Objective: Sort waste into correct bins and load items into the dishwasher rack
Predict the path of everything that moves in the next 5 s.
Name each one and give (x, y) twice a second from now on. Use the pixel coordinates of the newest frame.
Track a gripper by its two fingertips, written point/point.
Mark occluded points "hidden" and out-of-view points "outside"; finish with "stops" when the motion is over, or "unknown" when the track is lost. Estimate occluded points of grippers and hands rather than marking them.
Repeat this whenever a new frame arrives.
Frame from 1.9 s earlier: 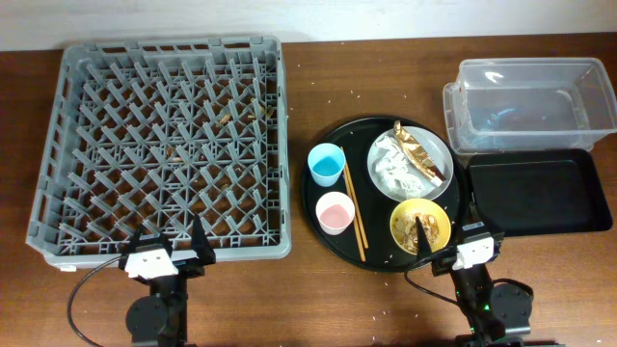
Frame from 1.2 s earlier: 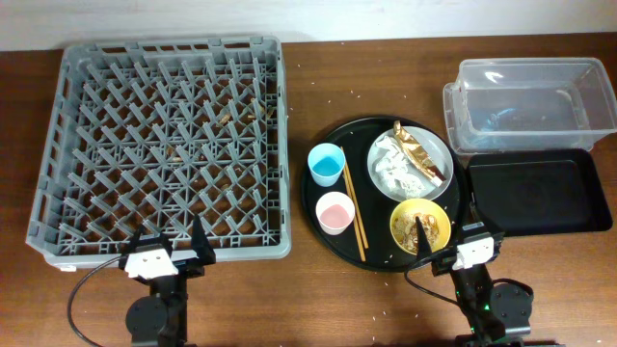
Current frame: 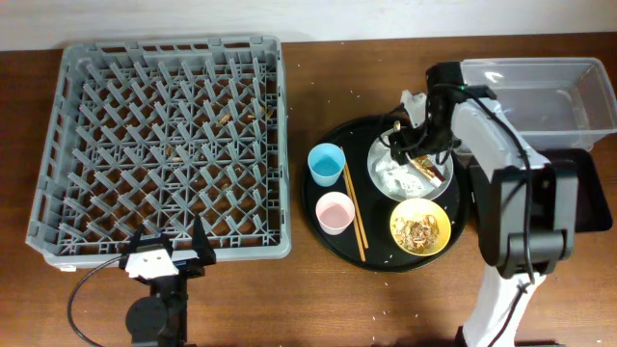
gold wrapper: (417, 154) (492, 101) hidden (487, 104) (487, 104) hidden (484, 106) stops
large crumpled white napkin: (392, 162) (479, 84) (513, 87) (512, 109) hidden hidden (512, 109) stops
small crumpled white napkin: (401, 182) (401, 182) (401, 182) (407, 169) (438, 110) (476, 73) (496, 103) stops
yellow bowl: (420, 227) (420, 227) (420, 227) (420, 227) (420, 227) (420, 227) (419, 220) (435, 197) (482, 187) (528, 177) (535, 165)
food scraps: (416, 232) (416, 232) (416, 232) (416, 232) (416, 232) (416, 232) (416, 226) (428, 207) (467, 208) (505, 208) (521, 208)
robot's right gripper: (393, 155)/(428, 143) (443, 84)/(443, 84) (482, 65)/(529, 80) (378, 185)/(412, 187) (494, 75)/(494, 75) (437, 119)/(485, 127) (388, 240)/(396, 239) (446, 145)/(446, 145) (533, 161)/(533, 161) (550, 157)/(550, 157) (563, 157)/(563, 157)

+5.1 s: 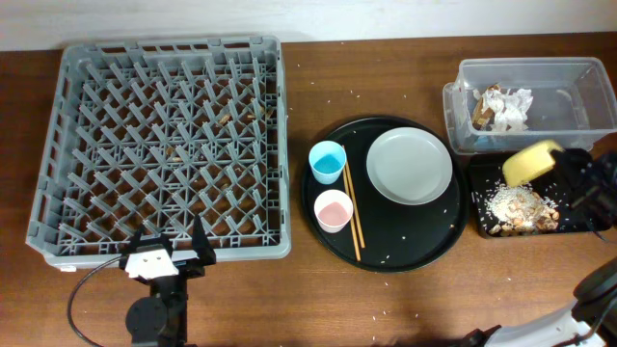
yellow bowl: (531, 163) (452, 121) (428, 228) stops
pink cup: (334, 211) (334, 211) (334, 211) (334, 211) (334, 211) (348, 130) (293, 128) (257, 124) (259, 169) (262, 194) (262, 197)
blue cup: (327, 162) (327, 162) (327, 162) (327, 162) (327, 162) (327, 162) (327, 162) (327, 162) (327, 162) (327, 162) (339, 117)
robot's left gripper: (144, 227)/(195, 217) (144, 227)/(195, 217) (144, 227)/(195, 217) (126, 214)/(182, 205) (152, 74)/(206, 76) (208, 102)/(243, 94) (265, 135)/(269, 98) (262, 121)/(264, 101) (233, 149)/(260, 144) (238, 163)/(273, 161) (216, 109)/(251, 97)
robot's right gripper: (553, 152)/(552, 152) (461, 113)/(461, 113) (399, 223)/(399, 223) (360, 178)/(387, 181) (346, 192)/(364, 193) (367, 132)/(368, 132) (293, 107)/(293, 107) (274, 118)/(288, 123) (357, 121)/(397, 122) (350, 125)/(390, 125) (342, 158)/(342, 158)

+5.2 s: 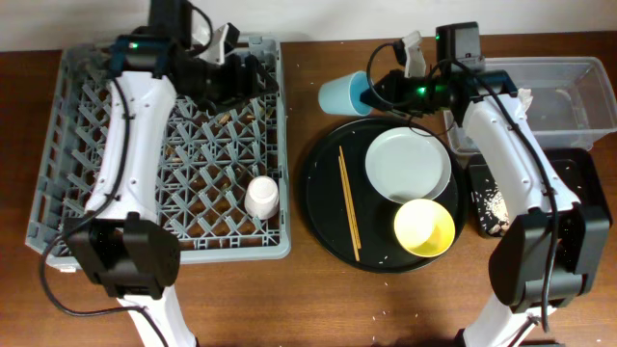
yellow bowl: (425, 227) (425, 227) (425, 227) (425, 227) (425, 227) (424, 226) (406, 209) (394, 215) (326, 133) (257, 50) (240, 43)
blue cup: (345, 94) (303, 77) (288, 82) (266, 132) (257, 151) (257, 149) (257, 149) (257, 149) (257, 149) (257, 149) hidden
grey plate: (409, 166) (409, 166) (409, 166) (409, 166) (409, 166) (408, 165) (389, 156) stops
robot's left gripper: (247, 102)/(277, 88) (288, 85)/(296, 75) (283, 86)/(290, 79) (244, 144)/(272, 145) (186, 65)/(234, 56) (201, 61)/(250, 55) (198, 60)/(248, 54) (269, 101)/(313, 101) (350, 200)/(372, 212) (304, 80)/(304, 80) (213, 56)/(213, 56)
robot's right gripper: (361, 100)/(361, 100) (298, 84)/(298, 84) (301, 71)/(318, 73) (362, 127)/(399, 133) (338, 169)/(361, 165) (395, 214)/(408, 215) (377, 212)/(378, 211) (461, 113)/(509, 135) (484, 116)/(532, 142) stops

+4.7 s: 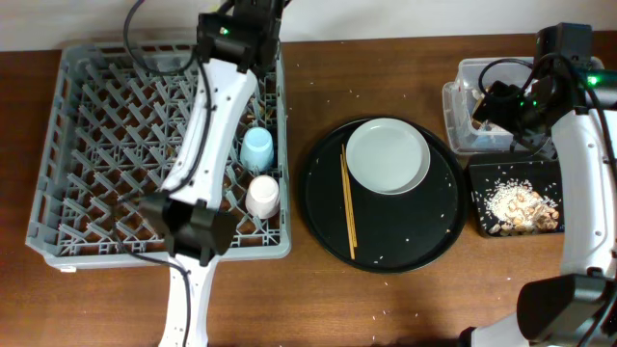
yellow bowl: (229, 17) (247, 60) (256, 85) (259, 97) stops
grey plate: (388, 155) (388, 155) (388, 155) (388, 155) (311, 54) (193, 46) (205, 67) (210, 75) stops
wooden chopstick: (349, 195) (349, 195) (349, 195) (349, 195) (349, 195) (349, 195) (349, 195) (349, 195) (355, 200) stops
wooden chopstick: (347, 207) (347, 207) (347, 207) (347, 207) (347, 207) (347, 207) (347, 207) (347, 207) (354, 212) stops
robot's left gripper: (213, 32)/(213, 32) (224, 60)/(224, 60) (288, 78)/(325, 85) (349, 139)/(365, 143) (270, 41)/(270, 41) (169, 57)/(170, 57) (285, 96)/(313, 101) (330, 160)/(351, 162) (324, 177)/(343, 179) (346, 179)/(364, 185) (352, 182)/(369, 187)

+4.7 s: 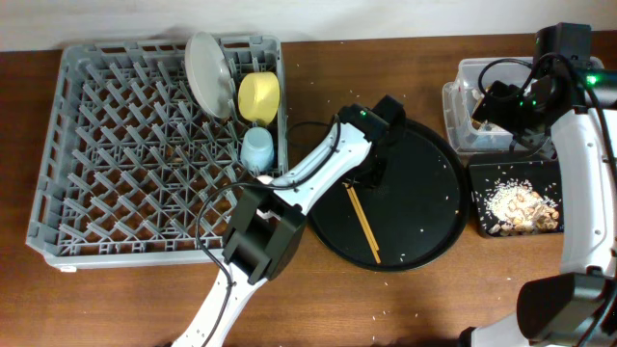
wooden chopstick: (359, 203) (358, 203) (357, 203) (357, 203) (359, 191) (362, 179) (306, 163) (230, 147) stops
wooden chopstick: (359, 215) (357, 215) (355, 214) (354, 214) (350, 211) (346, 208) (344, 207) (344, 207) (338, 196) (296, 152) (228, 156)
robot's left gripper: (352, 180)/(370, 185) (353, 187)/(370, 192) (347, 201)/(364, 207) (353, 162)/(369, 163) (348, 172)/(363, 170) (360, 181)/(360, 181) (249, 73)/(249, 73) (241, 109)/(287, 107) (332, 189)/(353, 187) (277, 101)/(277, 101) (204, 125)/(242, 128)

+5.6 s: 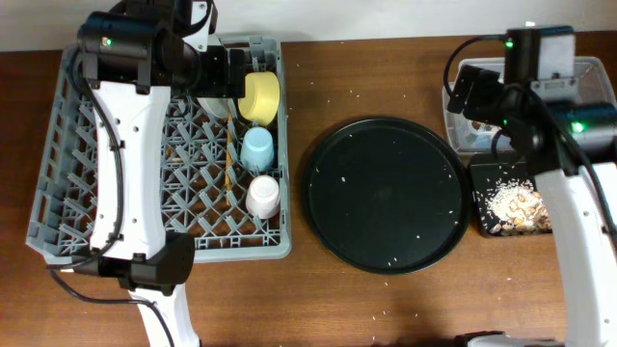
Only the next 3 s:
robot's left gripper: (185, 82)/(242, 81) (186, 83)/(243, 82) (186, 83)/(243, 82) (185, 46)/(244, 47) (141, 146)/(199, 141) (148, 223)/(202, 218) (149, 223)/(202, 219)
robot's right gripper: (462, 88)/(520, 103) (442, 196)/(492, 200) (432, 209)/(480, 209) stops

